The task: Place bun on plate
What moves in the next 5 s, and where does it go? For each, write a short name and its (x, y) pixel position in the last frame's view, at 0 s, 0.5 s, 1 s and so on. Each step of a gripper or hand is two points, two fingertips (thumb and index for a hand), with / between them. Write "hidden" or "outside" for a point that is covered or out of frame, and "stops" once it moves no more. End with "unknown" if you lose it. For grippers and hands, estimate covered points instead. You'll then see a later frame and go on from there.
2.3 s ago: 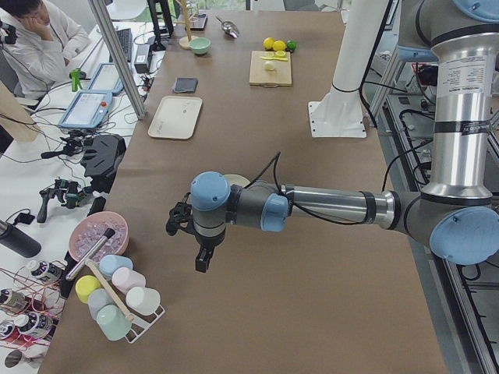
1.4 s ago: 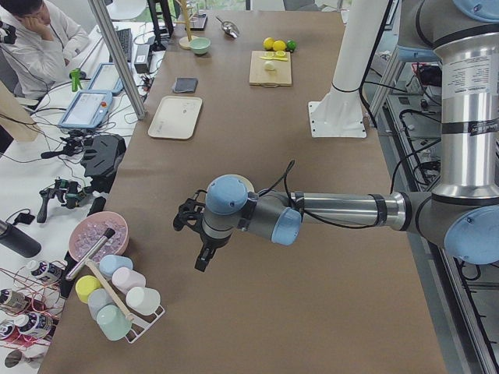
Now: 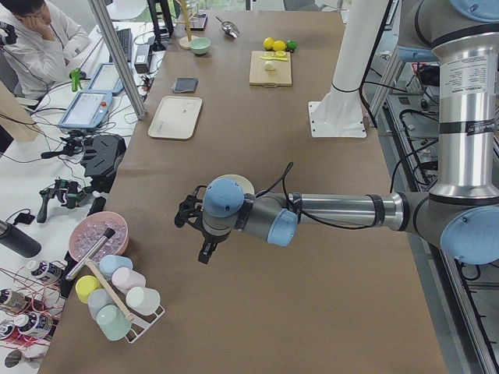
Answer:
round cream plate: (232, 191) (232, 191) (232, 191) (232, 191) (232, 191) (233, 191) (234, 180) (230, 149) (231, 127) (239, 122) (247, 117)
robot's left gripper: (206, 257)/(219, 231) (214, 256)/(223, 231) (218, 246)/(225, 223) (223, 228)/(229, 208) (222, 225)/(228, 206) (226, 220)/(228, 213) (225, 209)/(225, 208) (217, 173)/(217, 172) (229, 140)/(229, 139) (240, 129)/(240, 128) (249, 129)/(249, 129)
robot's right gripper: (256, 8)/(253, 3) (253, 25)/(251, 20) (253, 39)/(252, 33) stops

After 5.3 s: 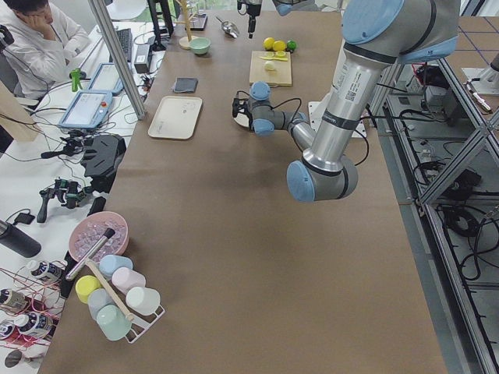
small pale bun: (270, 65) (270, 65) (270, 65) (270, 65) (270, 65) (270, 65) (270, 65) (269, 67) (263, 75) (260, 86) (257, 99)
person's hand: (22, 19)/(18, 12) (22, 19)/(18, 12) (22, 18)/(18, 11) (27, 19)/(26, 11) (33, 20)/(33, 11) (36, 20)/(38, 12) (35, 20)/(37, 12) (34, 21)/(35, 13) (28, 22)/(26, 16) (25, 22)/(21, 17) (24, 22)/(20, 16)
robot's left gripper: (250, 128)/(250, 126) (228, 135)/(230, 119) (196, 172)/(201, 153) (189, 229)/(195, 205) (190, 244)/(196, 219) (189, 243)/(196, 218) (188, 242)/(196, 217) (188, 243)/(196, 218) (190, 244)/(197, 219) (191, 246)/(198, 221) (192, 247)/(199, 222)
robot's right gripper: (251, 43)/(251, 38) (250, 54)/(251, 49) (254, 64)/(255, 57) (259, 65)/(262, 57) (265, 64)/(268, 56) (268, 72)/(270, 65) (270, 76)/(271, 69) (271, 75)/(271, 73) (266, 81)/(266, 80) (258, 97)/(259, 96) (254, 116)/(255, 114)

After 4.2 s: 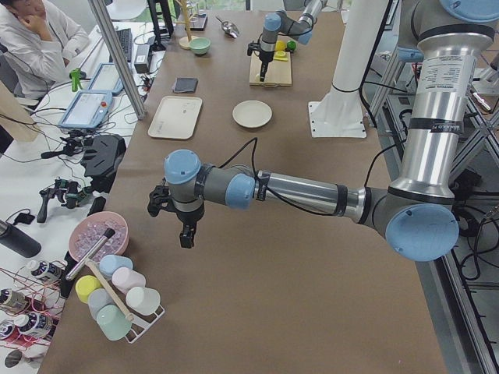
small pale bun: (261, 79) (258, 92) (255, 105) (253, 115) stops
robot's left gripper: (190, 245)/(198, 220) (192, 247)/(199, 221) (193, 248)/(199, 222) (193, 249)/(200, 224) (203, 263)/(208, 236) (218, 272)/(218, 244) (219, 271)/(218, 243) (210, 272)/(211, 244) (209, 274)/(210, 247) (207, 273)/(208, 245) (206, 272)/(207, 244)
robot's right gripper: (262, 86)/(262, 85) (256, 106)/(257, 105) (254, 119)/(256, 114) (253, 118)/(257, 109) (242, 104)/(247, 95) (229, 75)/(232, 67) (228, 46)/(228, 39) (240, 23)/(238, 16) (248, 8)/(246, 1) (257, 9)/(255, 4) (258, 12)/(257, 8)

